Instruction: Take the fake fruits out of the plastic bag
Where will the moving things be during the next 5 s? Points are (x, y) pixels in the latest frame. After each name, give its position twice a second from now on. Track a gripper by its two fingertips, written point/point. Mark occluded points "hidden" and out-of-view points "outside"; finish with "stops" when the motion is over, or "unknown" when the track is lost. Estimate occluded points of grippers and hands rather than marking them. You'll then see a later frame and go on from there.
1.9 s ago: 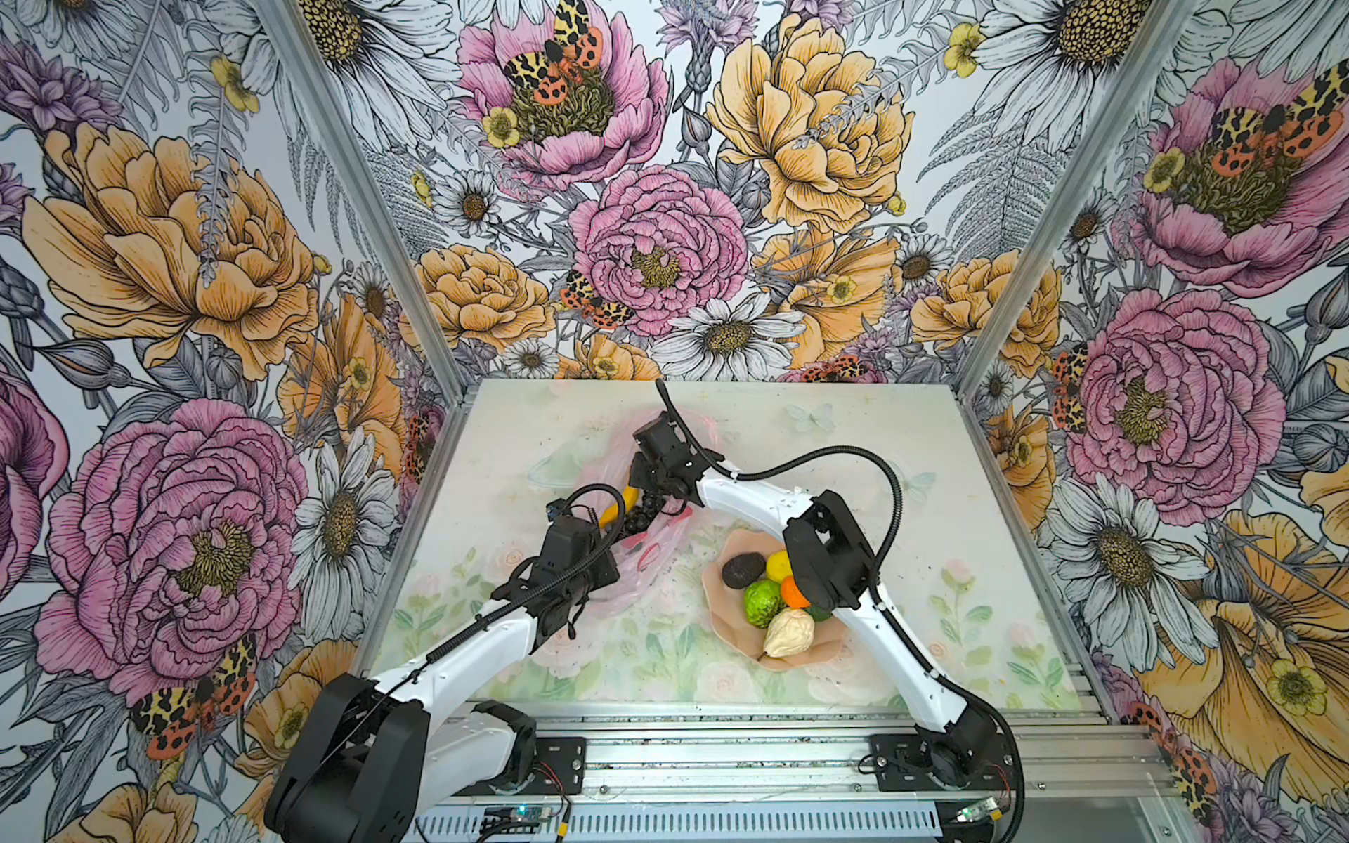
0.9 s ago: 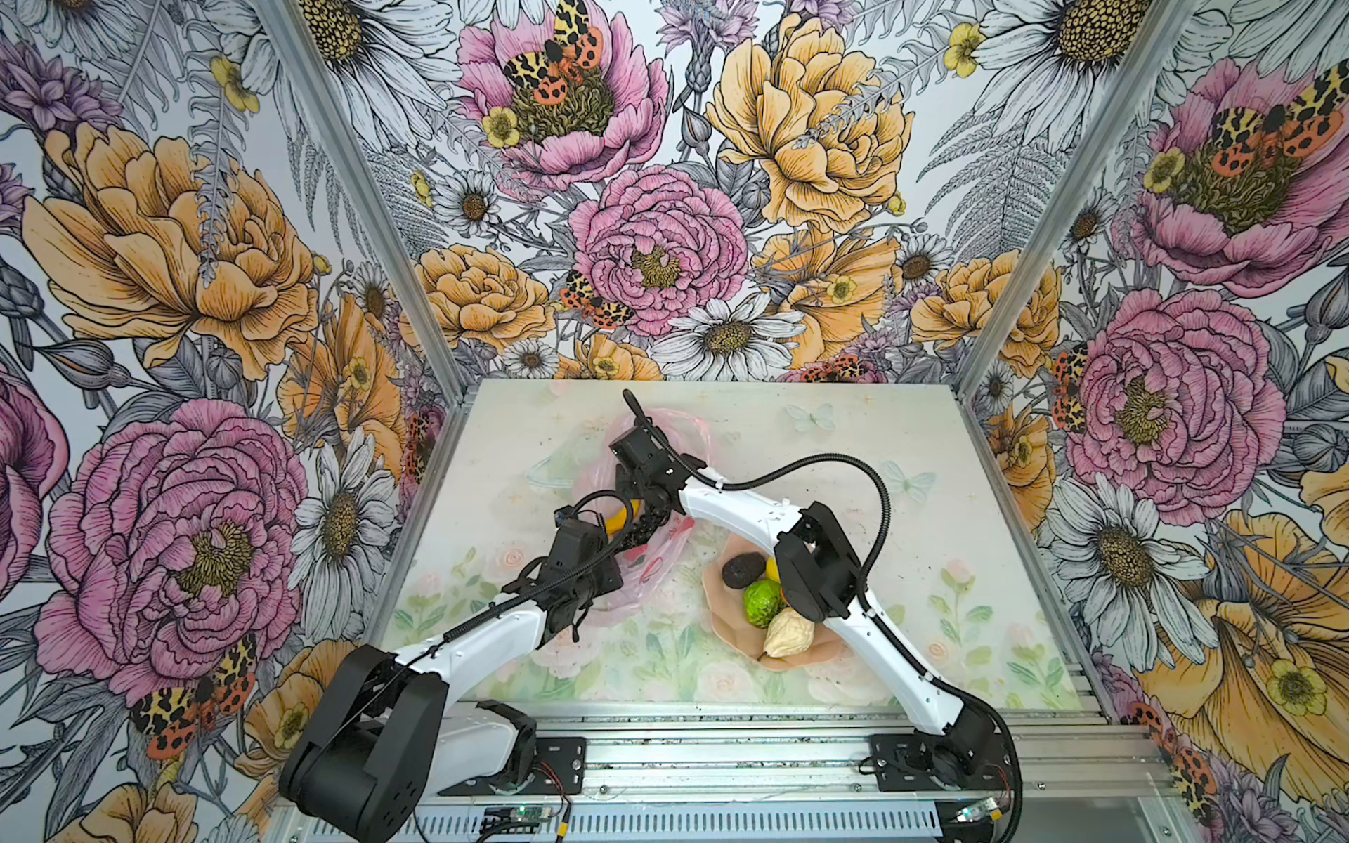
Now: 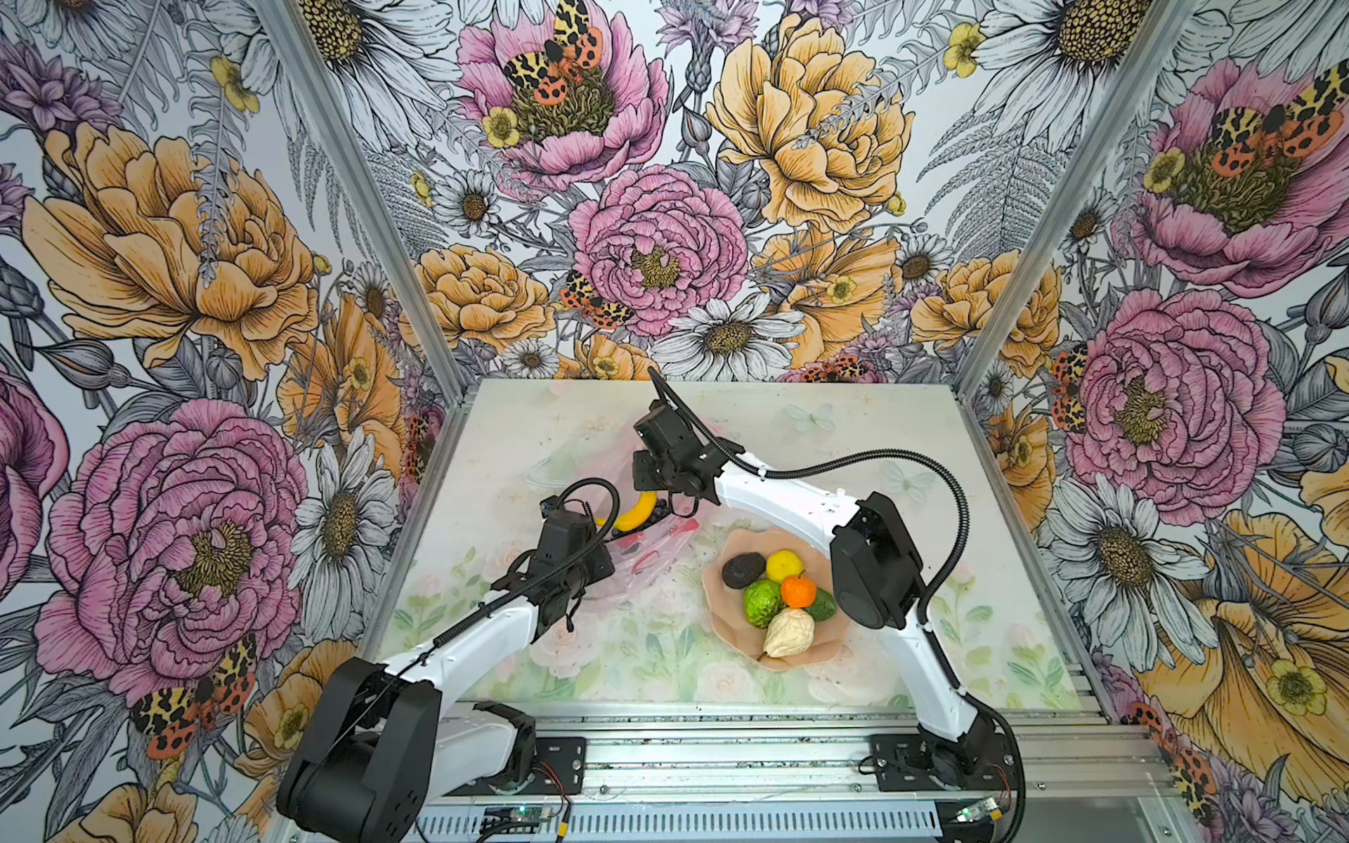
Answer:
yellow banana: (641, 499) (664, 523) (748, 525) (809, 558) (824, 587) (829, 593) (830, 597) stops
robot's right gripper: (640, 469)/(652, 469) (663, 495)/(674, 493) (738, 493)/(749, 488) (794, 528)/(806, 523) (815, 562)/(827, 558) (820, 564)/(832, 560) (821, 573)/(833, 569) (819, 575)/(834, 570) (819, 576)/(841, 570) (820, 571)/(853, 561) (772, 502)/(807, 495)

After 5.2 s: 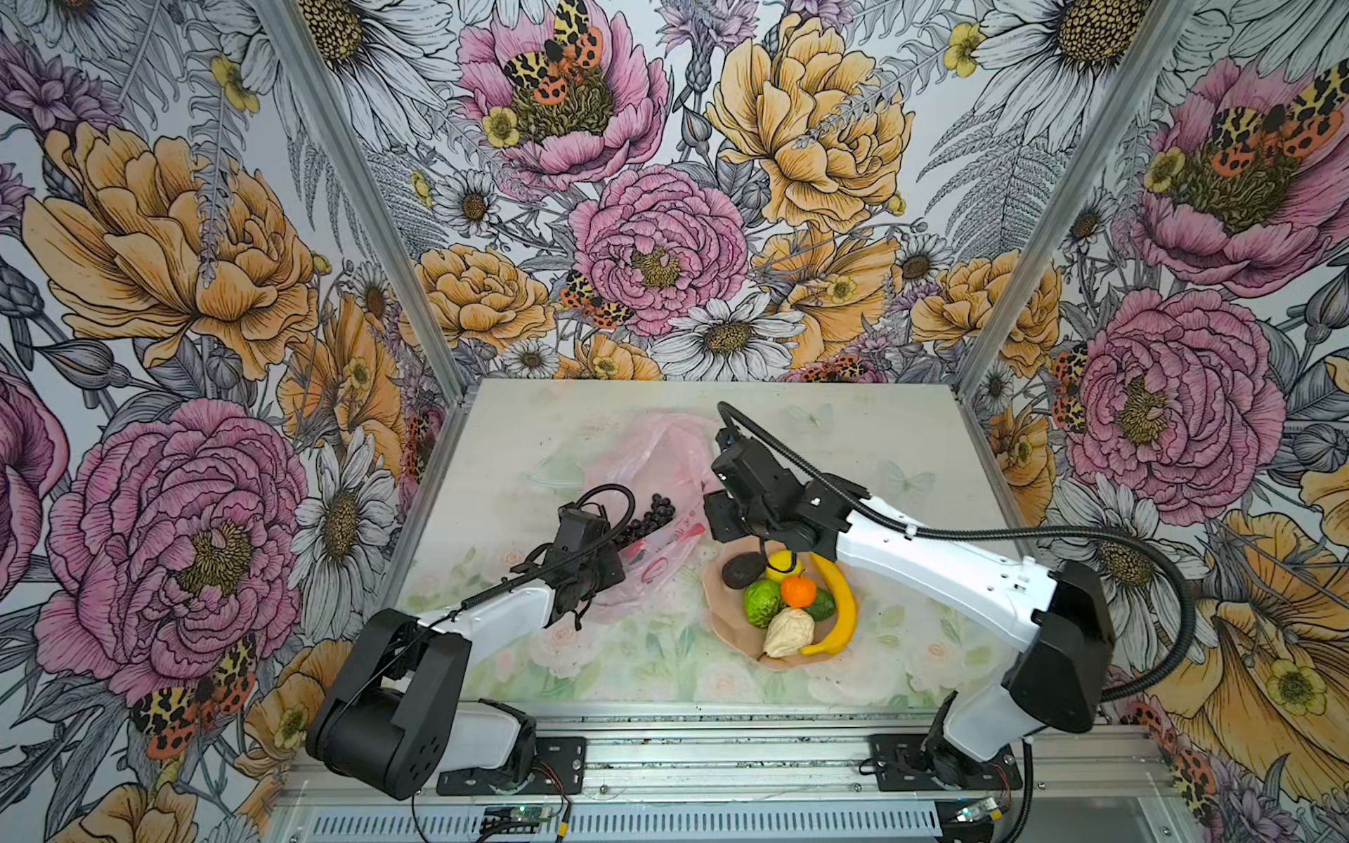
dark grape bunch: (645, 518) (642, 528) (638, 532) (633, 532) (626, 525) stops
pink plastic bag: (655, 510) (655, 511) (655, 505) (654, 501) (644, 499) (634, 498) (630, 502) stops
robot's right gripper: (706, 509)/(739, 500) (641, 532)/(664, 526) (650, 558)/(664, 554) (641, 564)/(657, 559) (630, 536)/(646, 530) (633, 531)/(653, 523) (620, 502)/(654, 499) (598, 516)/(644, 518) (599, 530)/(642, 532) (602, 521)/(633, 521) (611, 513)/(629, 513)

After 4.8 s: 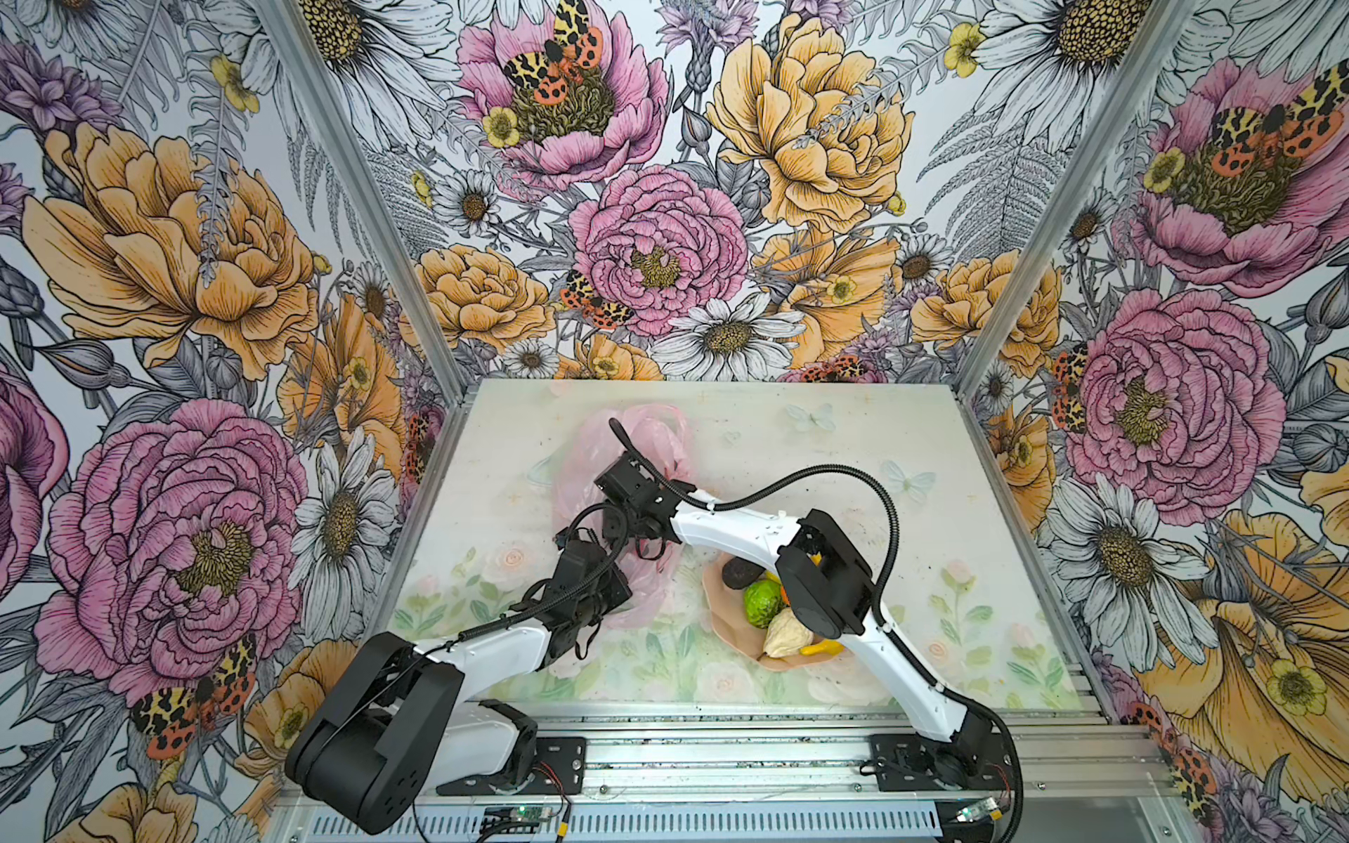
dark grape bunch: (618, 525) (620, 518) (628, 510) (643, 504) (694, 525) (712, 556) (724, 582) (734, 601) stops
pink plastic bag: (626, 510) (624, 506) (618, 497) (611, 483) stops
robot's left gripper: (621, 580)/(624, 578) (609, 579)/(613, 576) (602, 568)/(605, 565) (600, 543)/(602, 541) (580, 539)/(582, 536) stops
robot's right gripper: (610, 517)/(631, 516) (611, 507)/(626, 507) (619, 504)/(635, 502) (633, 507)/(648, 503) (684, 532)/(699, 524) (718, 560)/(733, 551) (720, 594)/(734, 584) (730, 613)/(745, 599) (733, 622)/(753, 602) (729, 621)/(761, 589) (739, 603)/(764, 585)

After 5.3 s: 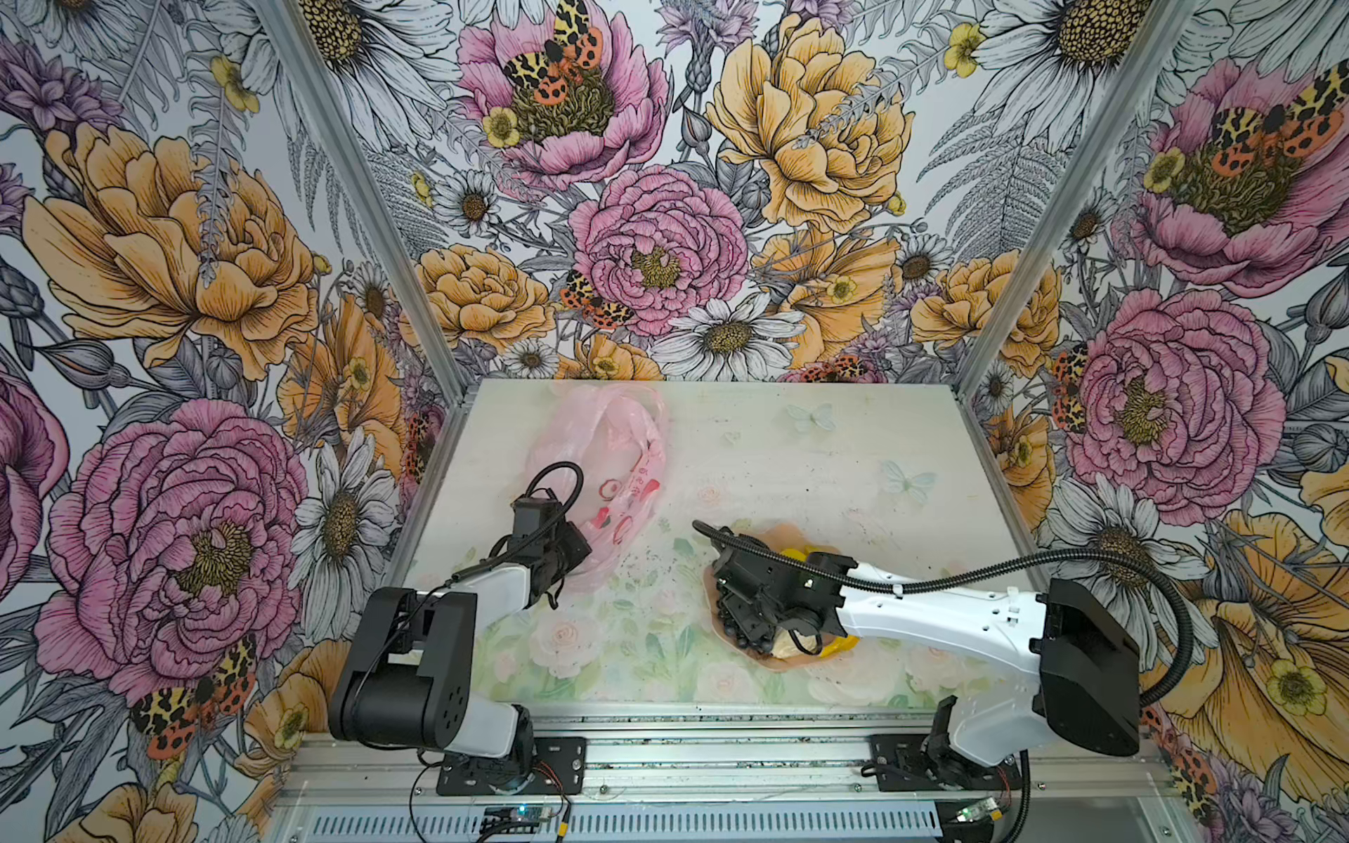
yellow banana: (843, 603) (843, 603) (843, 603) (843, 603) (843, 603) (843, 603) (842, 601) (839, 599) (828, 588) (810, 568) (791, 549)
pink plastic bag: (607, 476) (630, 462) (721, 428) (771, 432) stops
peach scalloped bowl: (780, 594) (780, 594) (780, 594) (780, 594) (780, 594) (780, 594) (780, 594) (778, 594) (771, 590) (761, 584) (750, 578)
dark avocado: hidden (757, 563) (757, 563) (757, 563) (757, 563) (757, 563) (757, 563) (755, 562) (744, 561) (729, 561) (714, 562)
yellow lemon: (790, 565) hidden (790, 565) (790, 565) (790, 565) (790, 565) (790, 565) (788, 564) (778, 558) (760, 551) (742, 543)
small orange: hidden (803, 592) (803, 592) (803, 592) (803, 592) (803, 592) (802, 590) (799, 587) (790, 582) (778, 570) (765, 558)
bumpy green fruit: hidden (771, 594) (771, 594) (771, 594) (771, 594) (771, 594) (770, 593) (768, 592) (761, 590) (750, 584) (740, 578)
cream pear: (795, 632) (795, 632) (795, 632) (795, 632) (795, 632) (795, 632) (795, 632) (794, 631) (788, 626) (783, 613) (778, 600)
robot's left gripper: (579, 545)/(580, 544) (607, 516)/(607, 516) (679, 464)/(679, 464) (713, 448)/(716, 448) (682, 446)/(711, 451) (663, 441)/(703, 443) (645, 466)/(686, 464) (640, 468)/(681, 465) (639, 467)/(679, 464) (613, 477)/(655, 469) (594, 492)/(635, 480)
robot's right gripper: (735, 607)/(761, 587) (749, 565)/(791, 547) (838, 518)/(886, 530) (859, 542)/(905, 573) (853, 546)/(896, 579) (841, 575)/(889, 607) (827, 593)/(871, 626) (807, 587)/(847, 620) (802, 583)/(840, 615) (790, 576)/(827, 608) (771, 573)/(810, 602)

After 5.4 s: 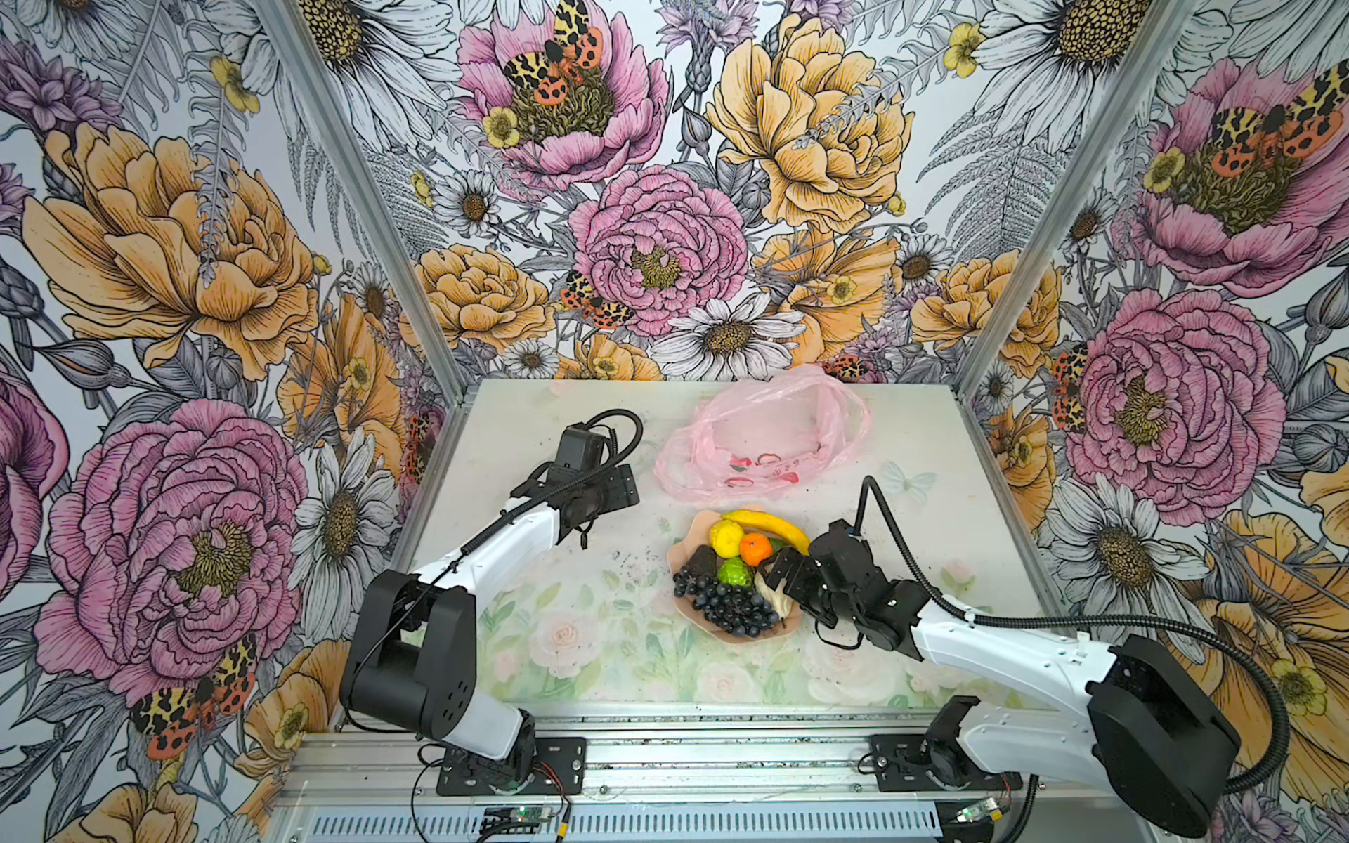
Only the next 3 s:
yellow lemon: (727, 537) (716, 535) (705, 533) stops
cream pear: (774, 590) (765, 584) (756, 579) stops
dark green lime: (776, 552) (765, 547) (755, 542) stops
robot's left gripper: (591, 495)/(632, 483) (584, 495)/(625, 482) (581, 496)/(623, 482) (574, 500)/(616, 485) (510, 479)/(563, 457) (476, 511)/(528, 492) (498, 496)/(550, 486)
robot's right gripper: (760, 566)/(798, 594) (738, 549)/(775, 575) (736, 546)/(775, 572) (765, 548)/(806, 572) (862, 467)/(918, 486) (896, 500)/(952, 513) (879, 498)/(933, 504)

